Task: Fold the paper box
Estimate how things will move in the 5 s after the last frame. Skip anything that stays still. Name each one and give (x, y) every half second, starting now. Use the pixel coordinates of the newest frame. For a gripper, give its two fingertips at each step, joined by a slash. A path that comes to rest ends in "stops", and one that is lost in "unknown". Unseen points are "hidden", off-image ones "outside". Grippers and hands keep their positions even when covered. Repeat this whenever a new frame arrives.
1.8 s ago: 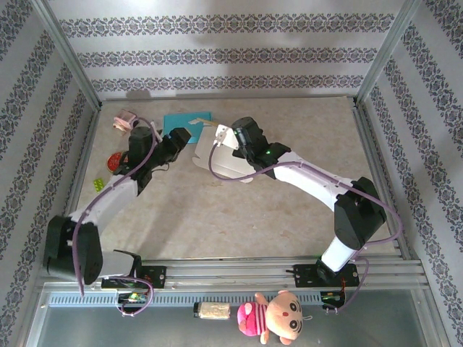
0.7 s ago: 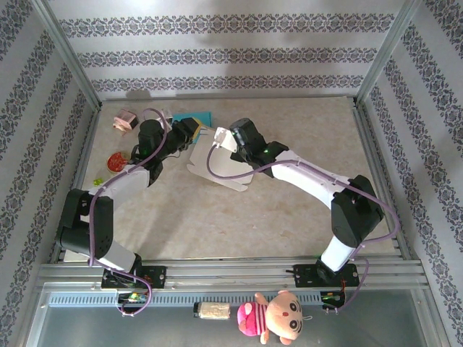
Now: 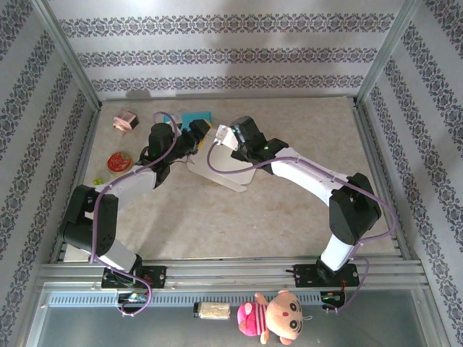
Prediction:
robot's left gripper: (205, 136)/(210, 125) (199, 132)/(203, 122) (202, 131)/(203, 124) (203, 132)/(203, 128) (212, 132)/(212, 127) (203, 134)/(206, 126) (208, 138)/(212, 127) (215, 131)/(216, 128) (220, 130)/(220, 130) (220, 131)/(220, 131) (213, 137)/(213, 137)
robot's right gripper: (239, 140)/(239, 140) (239, 141)/(239, 140) (240, 140)/(240, 140) (241, 140)/(241, 139) (244, 140)/(244, 140) (241, 140)/(242, 140) (239, 142)/(239, 142) (238, 143)/(239, 142) (234, 152)/(241, 143) (231, 131)/(240, 129) (222, 146)/(231, 146)

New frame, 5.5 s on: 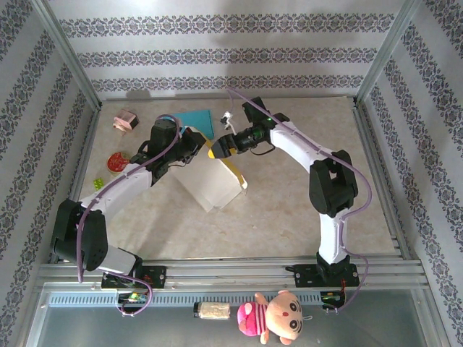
white and yellow paper box: (209, 170) (202, 186) (204, 194) (203, 195) (204, 189) (203, 190) (204, 187) (204, 188) (205, 188) stops
robot's left gripper: (206, 140)/(206, 140) (204, 144)/(204, 144) (209, 147)/(209, 147) (209, 151)/(209, 151) (211, 150)/(211, 150) (205, 150)/(210, 145) (176, 160)/(187, 157) (178, 170)/(189, 172) (184, 169)/(192, 171) (190, 172)/(192, 172) (196, 177)/(199, 177)
robot's right gripper: (210, 156)/(220, 153) (208, 165)/(218, 163) (214, 162)/(222, 162) (219, 158)/(228, 156) (219, 163)/(225, 163) stops

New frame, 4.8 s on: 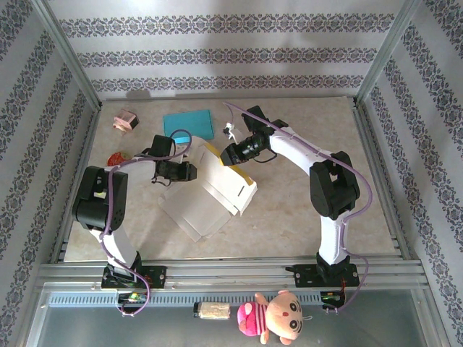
white and yellow paper box: (208, 188) (208, 187) (216, 190) (221, 190) stops
robot's left gripper: (193, 176)/(197, 175) (189, 171)/(197, 170) (171, 149)/(185, 152) (181, 152)/(192, 160) (192, 149)/(198, 157) (198, 160)/(199, 161) (199, 161)/(199, 161) (199, 160)/(199, 160) (189, 161)/(198, 170) (185, 156)/(195, 164) (195, 160)/(195, 160)
robot's right gripper: (221, 163)/(225, 162) (223, 163)/(227, 161) (223, 165)/(227, 161) (224, 166)/(228, 161) (224, 167)/(228, 161) (229, 166)/(233, 160) (231, 166)/(235, 159) (233, 163)/(234, 160) (231, 160)/(232, 158) (229, 162)/(231, 158) (233, 167)/(237, 158)

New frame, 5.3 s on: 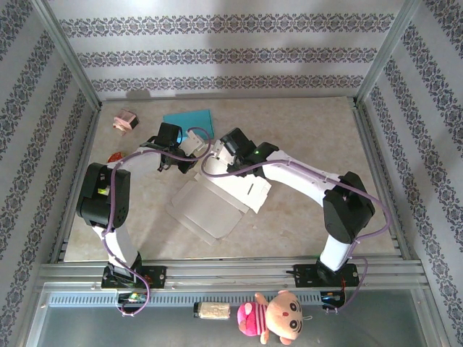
white and yellow paper box: (220, 194) (223, 193) (227, 191) (227, 187) (232, 185) (233, 190) (230, 198) (229, 200) (226, 204) stops
robot's left gripper: (196, 161)/(196, 161) (196, 161)/(196, 161) (182, 154)/(190, 156) (175, 148)/(180, 147) (196, 162)/(200, 162) (203, 169)/(209, 169) (195, 167)/(204, 170) (183, 173)/(196, 173) (174, 172)/(190, 172) (174, 164)/(190, 169) (190, 165)/(194, 168)
robot's right gripper: (236, 163)/(239, 157) (237, 156)/(237, 155) (238, 158)/(239, 157) (234, 151)/(235, 150) (234, 150)/(234, 148) (236, 152)/(236, 151) (239, 161)/(239, 161) (237, 165)/(237, 165) (232, 170)/(232, 170) stops

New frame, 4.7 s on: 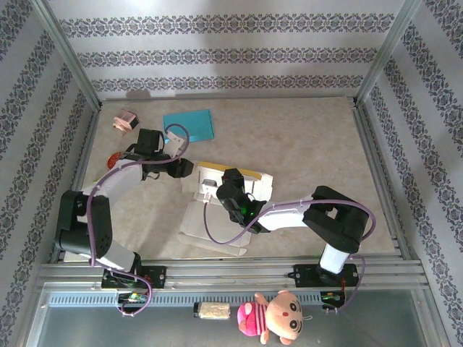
white and yellow paper box: (224, 207) (224, 203) (223, 198) (220, 185) (218, 183) (218, 183) (209, 188) (212, 186) (228, 180) (237, 180) (238, 179)
robot's left gripper: (184, 162)/(193, 167) (194, 166)/(194, 166) (201, 155)/(201, 155) (208, 144)/(208, 144) (207, 144)/(207, 145) (207, 144)/(207, 144) (207, 146)/(207, 147) (200, 139)/(206, 151) (184, 130)/(194, 141) (186, 143)/(196, 148) (188, 135)/(198, 140)
robot's right gripper: (231, 170)/(231, 169) (229, 175)/(228, 165) (227, 145)/(245, 126) (227, 154)/(236, 152) (226, 149)/(234, 149) (223, 155)/(231, 156) (219, 161)/(225, 161) (222, 165)/(227, 163) (235, 153)/(240, 147) (236, 161)/(241, 155) (239, 158)/(245, 153)

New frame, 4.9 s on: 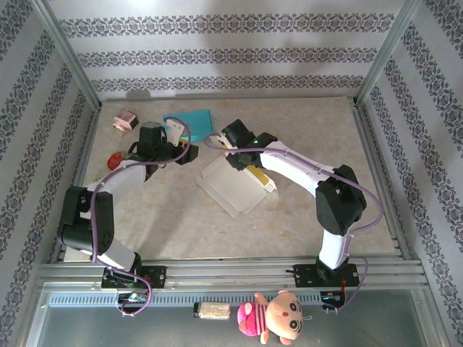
robot's left gripper: (188, 143)/(198, 148) (195, 123)/(204, 126) (208, 128)/(214, 130) (219, 140)/(223, 141) (221, 151)/(225, 152) (220, 158)/(224, 158) (217, 149)/(222, 154) (220, 144)/(222, 153) (219, 136)/(219, 146) (216, 134)/(216, 145) (224, 144)/(223, 154)
robot's right gripper: (237, 160)/(243, 155) (241, 157)/(247, 152) (240, 157)/(247, 153) (245, 157)/(252, 153) stops

